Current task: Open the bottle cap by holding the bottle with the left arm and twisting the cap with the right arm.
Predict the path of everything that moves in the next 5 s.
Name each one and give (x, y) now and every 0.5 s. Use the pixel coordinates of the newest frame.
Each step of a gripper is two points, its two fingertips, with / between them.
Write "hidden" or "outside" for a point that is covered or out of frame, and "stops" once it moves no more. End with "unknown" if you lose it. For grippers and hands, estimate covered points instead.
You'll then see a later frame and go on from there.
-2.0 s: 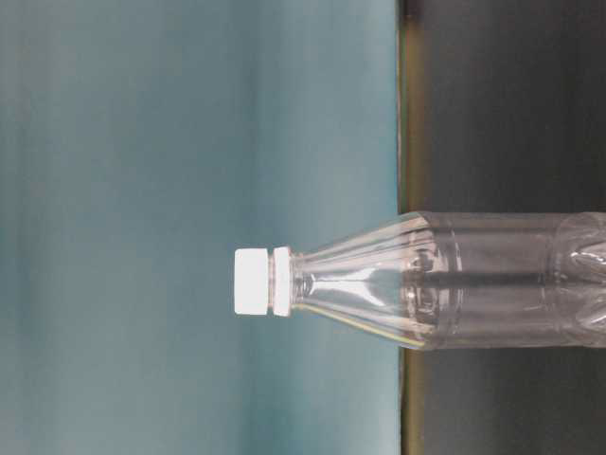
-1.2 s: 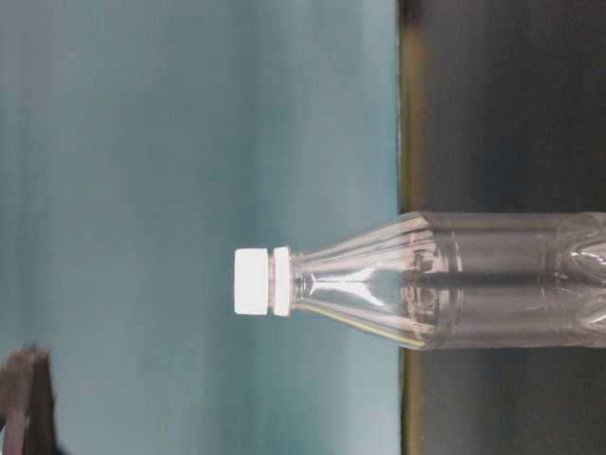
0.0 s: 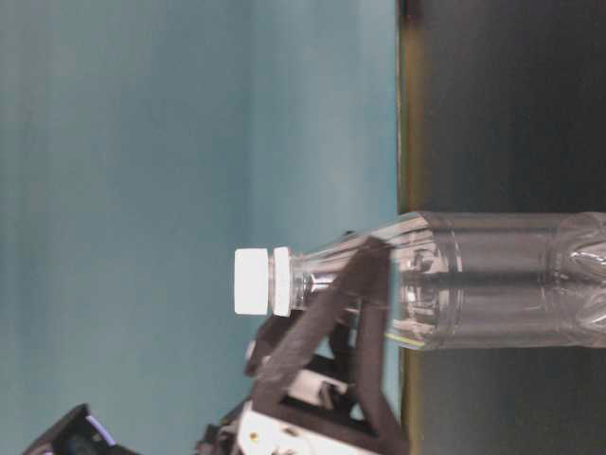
clear plastic bottle: (454, 281) (454, 279) (454, 267) (454, 281) (454, 285) (454, 286) (454, 286) (454, 284) (454, 282) stops
white bottle cap: (251, 282) (251, 280) (250, 257) (252, 283) (251, 287) (252, 288) (252, 288) (252, 285) (252, 282) (251, 280) (250, 273)
left gripper: outside outside outside outside outside (140, 60)/(133, 63) (131, 185)/(140, 171) (178, 301)/(203, 263) (238, 312)/(250, 272) (257, 301)/(259, 268) (264, 281)/(261, 269)
right gripper: (379, 241)/(351, 234) (477, 220)/(415, 239) (491, 195)/(426, 230) (557, 215)/(486, 246) (574, 222)/(507, 253) (577, 225)/(511, 254) (579, 225)/(512, 255) (579, 224)/(512, 254) (580, 221)/(512, 253) stops

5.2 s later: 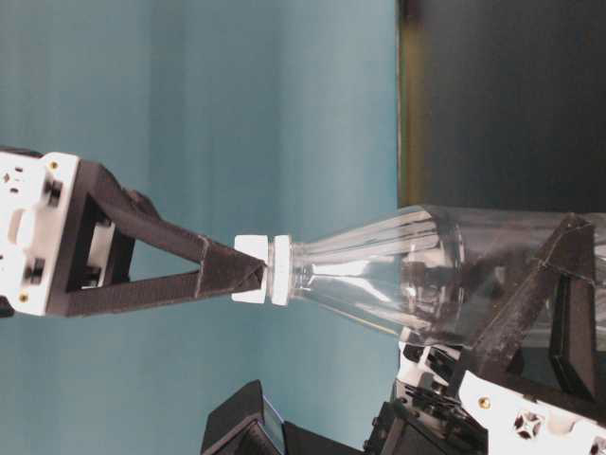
clear plastic bottle: (454, 276) (454, 276) (454, 276) (454, 278) (454, 290) (454, 290) (454, 290) (454, 289) (454, 287) stops
white bottle cap: (250, 269) (250, 270) (250, 270) (250, 274) (252, 291) (252, 291) (252, 291) (252, 290) (251, 287) (251, 286) (250, 280)
left gripper: (264, 272)/(260, 270) (267, 264)/(260, 280) (270, 256)/(260, 291) (263, 259)/(250, 306) (219, 303)/(200, 341) (102, 310)/(133, 225) (171, 337)/(192, 240) (253, 330)/(258, 250) (276, 314)/(272, 267) (279, 296)/(268, 278) (281, 270)/(269, 293)
right gripper: (579, 216)/(511, 246) (579, 216)/(512, 246) (580, 217)/(512, 246) (581, 219)/(513, 249) (584, 227)/(516, 260) (584, 227)/(516, 260) (584, 227)/(516, 260) (584, 226)/(516, 259) stops

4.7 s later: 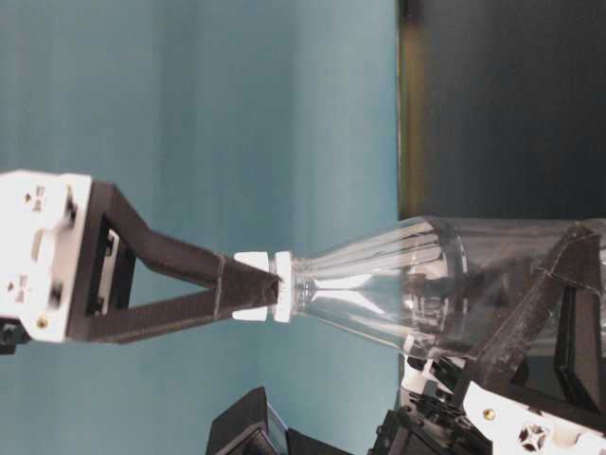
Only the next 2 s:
white bottle cap: (251, 286) (249, 275) (248, 268) (248, 269) (249, 283)
left gripper: (280, 287)/(269, 285) (282, 258)/(270, 298) (285, 245)/(270, 298) (285, 248)/(269, 301) (224, 233)/(201, 310)

